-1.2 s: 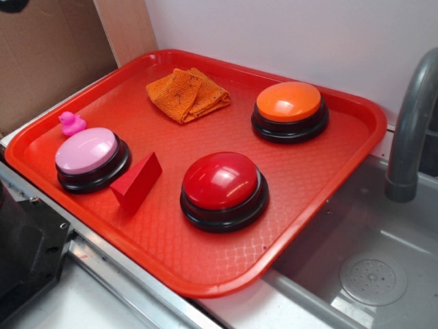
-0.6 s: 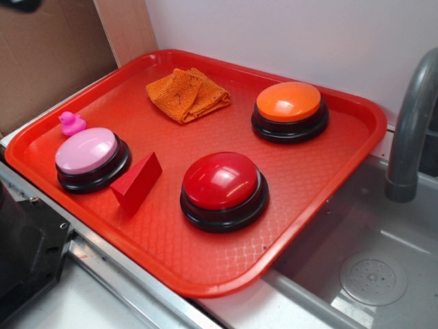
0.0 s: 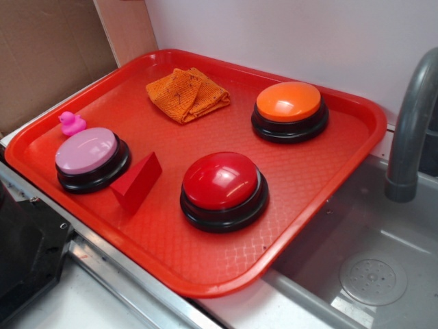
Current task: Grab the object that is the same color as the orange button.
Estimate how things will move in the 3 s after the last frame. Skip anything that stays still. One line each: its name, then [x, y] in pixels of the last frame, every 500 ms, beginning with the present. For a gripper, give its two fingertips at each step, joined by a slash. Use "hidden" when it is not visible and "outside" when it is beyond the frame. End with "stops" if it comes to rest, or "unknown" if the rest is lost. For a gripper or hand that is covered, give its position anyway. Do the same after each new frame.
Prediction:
orange cloth: [188, 95] [188, 95] [188, 95] [188, 95] [188, 96] [175, 92] [125, 71]
robot's right gripper: [85, 5]/[131, 6] [101, 33]/[150, 26] [142, 61]/[190, 54] [165, 89]/[212, 87] [172, 106]/[204, 106] [163, 100]/[180, 103] [109, 33]/[121, 35]

